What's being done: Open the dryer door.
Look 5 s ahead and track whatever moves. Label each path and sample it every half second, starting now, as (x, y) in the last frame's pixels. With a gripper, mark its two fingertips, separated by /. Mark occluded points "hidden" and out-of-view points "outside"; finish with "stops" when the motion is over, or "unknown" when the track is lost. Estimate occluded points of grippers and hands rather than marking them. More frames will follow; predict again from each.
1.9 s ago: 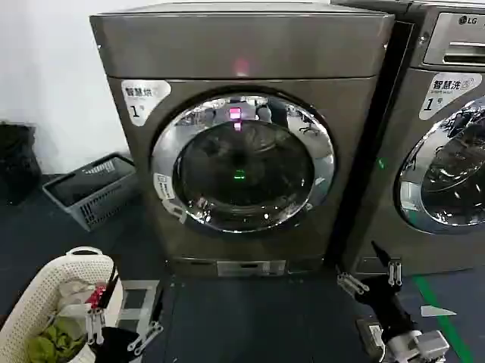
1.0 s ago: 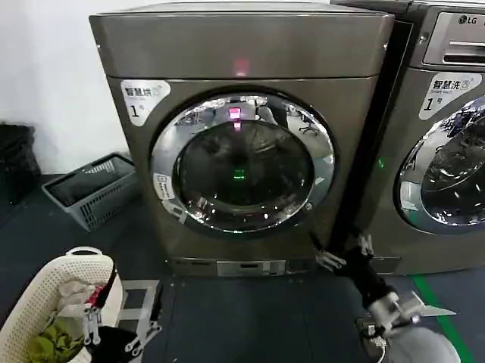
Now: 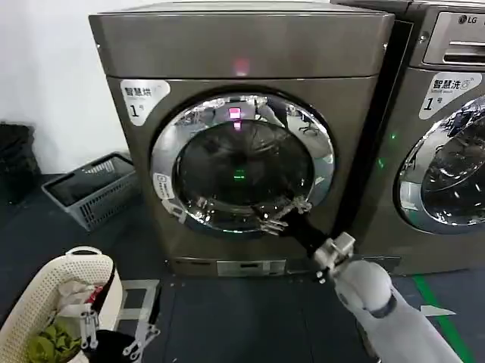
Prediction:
round chrome and glass dryer door: (242, 164) (242, 164) (242, 164) (242, 164) (242, 164) (242, 164) (242, 164) (242, 164) (242, 164) (239, 168) (235, 176)
left gripper: (111, 278)/(159, 290) (109, 277)/(158, 288) (107, 276)/(156, 287) (105, 275)/(154, 286) (103, 275)/(152, 286) (103, 276)/(152, 286) (103, 275)/(153, 286) (101, 275)/(151, 286) (98, 275)/(147, 286) (75, 274)/(123, 283) (61, 265)/(107, 274)
right gripper: (252, 206)/(283, 187) (225, 202)/(256, 181) (203, 199)/(235, 178) (184, 196)/(215, 175) (169, 195)/(198, 172) (162, 196)/(189, 171) (157, 198)/(181, 172) (153, 201)/(177, 174) (151, 204)/(175, 176) (145, 216)/(169, 185) (139, 234)/(163, 199)

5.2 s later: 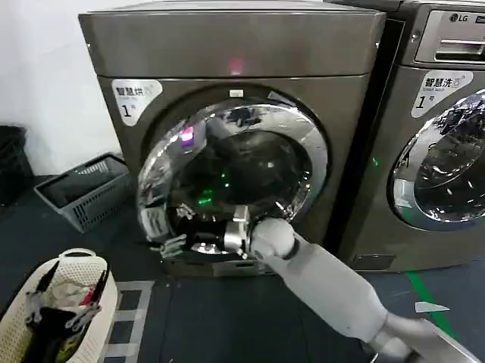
round chrome and glass dryer door: (233, 179) (235, 190) (243, 204) (251, 210) (277, 225) (320, 245) (394, 247) (412, 238) (417, 232) (422, 225) (423, 224)
left gripper: (59, 260)/(105, 269) (84, 234)/(125, 249) (116, 225)/(152, 244) (153, 219)/(182, 253) (183, 213)/(211, 248) (221, 211)/(245, 244) (269, 213)/(290, 249) (322, 213)/(342, 253) (352, 212)/(372, 251) (382, 211)/(403, 248) (350, 216)/(374, 251)
right gripper: (136, 242)/(161, 206) (154, 264)/(171, 209) (183, 299)/(196, 229) (246, 262)/(259, 220) (351, 255)/(377, 221) (450, 253)/(483, 227) outside outside outside outside outside

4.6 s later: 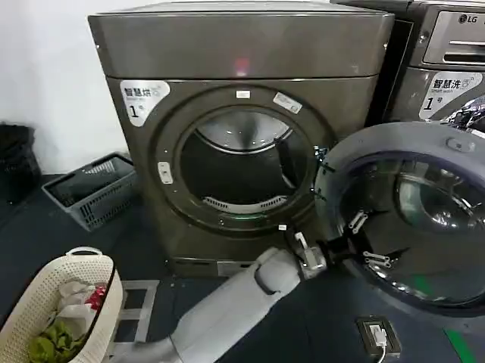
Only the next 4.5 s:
left gripper: (388, 211)/(409, 248) (341, 218)/(365, 252) (293, 225)/(320, 257) (246, 231)/(276, 261) (139, 261)/(177, 282) (106, 275)/(132, 291) (91, 285)/(100, 297) (86, 290)/(92, 300) (85, 294)/(89, 303) (83, 298)/(86, 306)

